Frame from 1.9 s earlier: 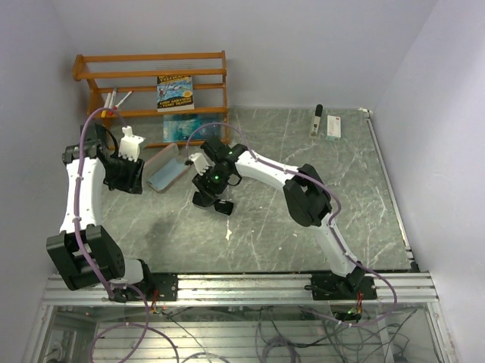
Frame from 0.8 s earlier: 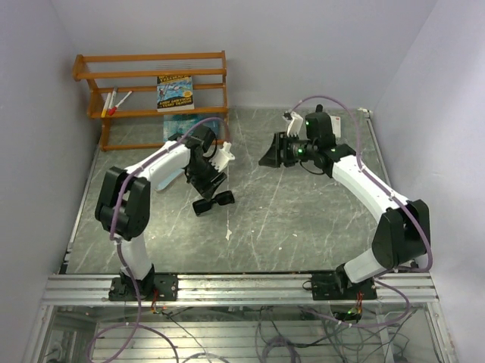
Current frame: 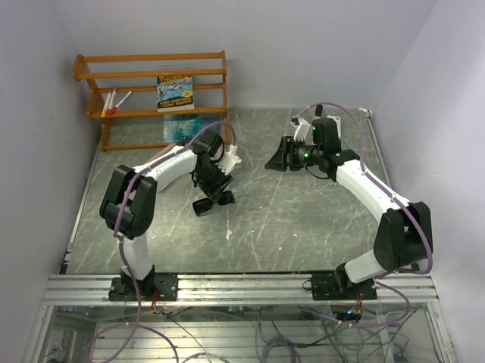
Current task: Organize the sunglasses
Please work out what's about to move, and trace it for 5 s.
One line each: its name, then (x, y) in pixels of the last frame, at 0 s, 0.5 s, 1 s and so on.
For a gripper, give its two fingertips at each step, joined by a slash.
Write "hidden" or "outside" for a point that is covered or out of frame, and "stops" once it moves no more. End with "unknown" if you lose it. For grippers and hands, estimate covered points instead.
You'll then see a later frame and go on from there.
black sunglasses: (214, 203) (213, 203) (214, 202) (195, 187) (173, 170) (173, 174) (172, 173) (168, 172) (170, 174) (167, 173) (161, 173)
robot's left gripper: (210, 192)/(217, 201) (211, 196)/(217, 204) (215, 201)/(215, 201) (208, 193)/(208, 193) (176, 170)/(176, 170) (173, 172)/(173, 172) (174, 173)/(174, 173) (170, 173)/(170, 173) (172, 174)/(172, 174) (169, 174)/(172, 177) (161, 175)/(168, 180)

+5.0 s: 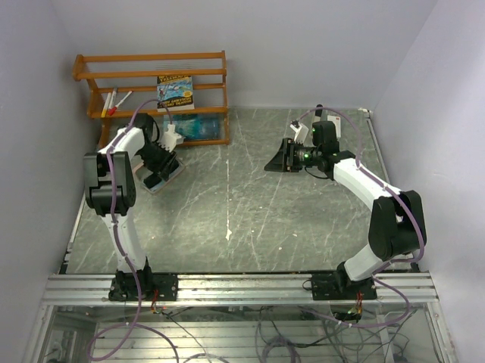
robot's left gripper: (161, 175)/(168, 180) (159, 174)/(168, 180) (157, 174)/(170, 182) (157, 173)/(168, 180) (156, 172)/(165, 178) (159, 174)/(159, 174) (161, 174)/(161, 174) (163, 176)/(163, 176) (160, 174)/(165, 178) (158, 174)/(165, 179) (156, 169)/(162, 174)

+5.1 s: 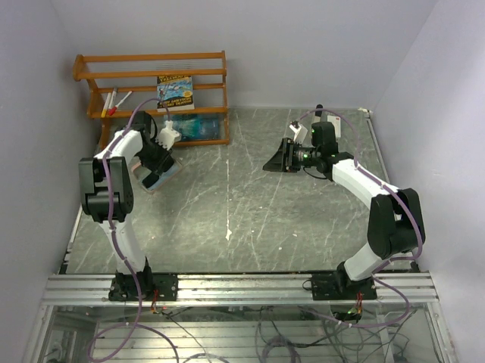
robot's left gripper: (158, 171)/(161, 174) (160, 173)/(160, 173) (163, 173)/(163, 173) (164, 175)/(164, 175) (160, 174)/(166, 179) (155, 168)/(166, 176) (155, 167)/(165, 174) (153, 161)/(160, 166) (152, 156)/(152, 156) (155, 168)/(155, 168) (155, 166)/(155, 166)
robot's right gripper: (264, 167)/(270, 168) (264, 167)/(270, 168) (264, 167)/(270, 168) (264, 167)/(270, 168) (263, 168)/(269, 169) (263, 168)/(269, 169) (251, 175)/(257, 176) (210, 177)/(216, 177) (191, 175)/(197, 174) (196, 184)/(203, 183) (196, 182)/(202, 180)

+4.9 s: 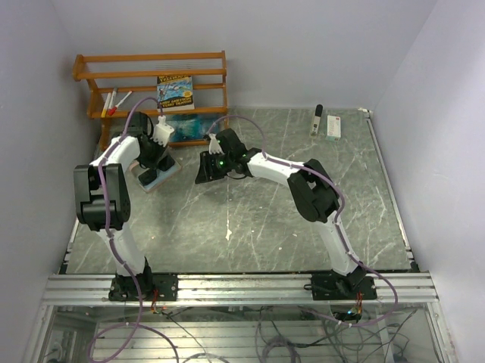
black sunglasses: (156, 170) (157, 171) (157, 171) (158, 172) (160, 173) (172, 176) (185, 179) (187, 184) (187, 188) stops
pink glasses case: (156, 169) (156, 169) (156, 169) (157, 170) (158, 172) (171, 174) (184, 177) (187, 181) stops
light blue cloth: (159, 175) (159, 175) (159, 175) (160, 176) (161, 177) (174, 179) (187, 182) (190, 186) (189, 189) stops
robot's left gripper: (155, 166)/(155, 166) (156, 167)/(156, 167) (157, 168)/(157, 168) (159, 168)/(159, 168) (161, 170)/(161, 170) (176, 172)/(176, 172) (186, 176)/(186, 176) (188, 181)/(190, 183) (188, 184)/(188, 184) (188, 186)/(188, 186) (190, 188)/(190, 188)
robot's right gripper: (196, 182)/(202, 181) (197, 182)/(202, 181) (196, 183)/(202, 182) (195, 181)/(201, 180) (186, 167)/(192, 165) (199, 179)/(206, 177) (207, 171)/(214, 169) (209, 172)/(215, 171) (213, 183)/(218, 182) (212, 184)/(217, 183) (208, 183)/(212, 182)

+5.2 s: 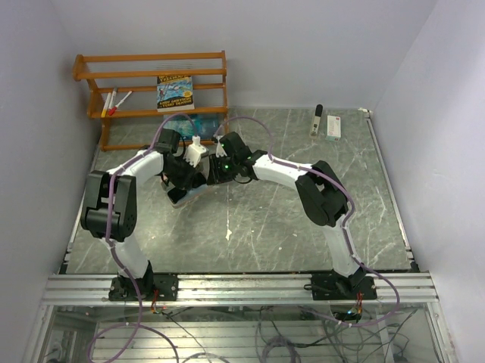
black sunglasses: (187, 188) (187, 188) (187, 188) (187, 188) (186, 191) (186, 191) (188, 194) (197, 204) (198, 205) (198, 206) hidden
pink glasses case: (186, 184) (186, 184) (186, 184) (186, 184) (185, 187) (185, 187) (187, 191) (196, 204) (198, 204) (198, 206) (201, 207)
light blue cloth: (188, 190) (188, 190) (188, 190) (188, 190) (188, 193) (188, 193) (189, 197) (199, 205) (201, 206) (200, 207) hidden
robot's left gripper: (191, 188)/(191, 188) (190, 183)/(190, 184) (184, 157)/(185, 158) (176, 158)/(176, 158) (177, 164)/(177, 164) (178, 173)/(178, 173) (183, 178)/(183, 178) (190, 188)/(190, 188) (194, 187)/(194, 187) stops
robot's right gripper: (208, 183)/(212, 183) (208, 182)/(214, 181) (209, 183)/(213, 182) (210, 183)/(212, 183) (210, 183)/(210, 182) (210, 184)/(211, 184) (211, 185)/(212, 185) (215, 189)/(216, 189) (218, 190)/(219, 191) (219, 191)/(220, 192) (230, 198)/(231, 198)

